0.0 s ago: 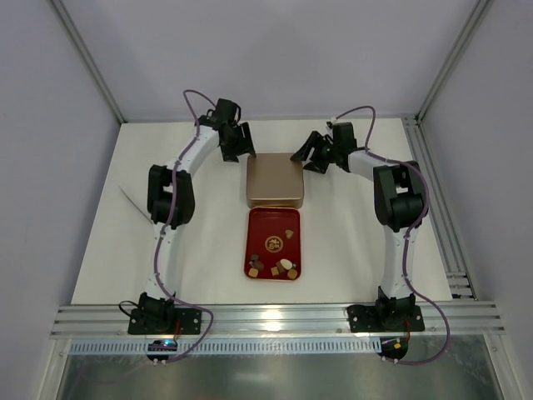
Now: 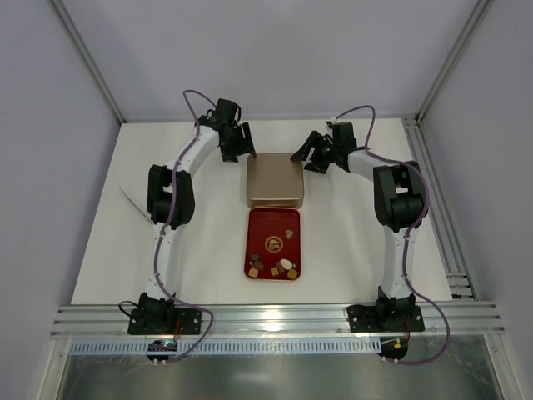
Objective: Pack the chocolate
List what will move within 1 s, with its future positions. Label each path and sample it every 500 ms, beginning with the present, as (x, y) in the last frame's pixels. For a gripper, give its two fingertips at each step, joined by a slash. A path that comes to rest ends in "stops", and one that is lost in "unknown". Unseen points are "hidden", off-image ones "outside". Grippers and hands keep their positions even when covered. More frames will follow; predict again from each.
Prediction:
robot's left gripper: (240, 161)/(256, 156) (229, 144)/(248, 139) (215, 173)/(235, 170)
robot's right gripper: (292, 158)/(304, 166) (312, 122)/(331, 133) (342, 152)/(367, 158)

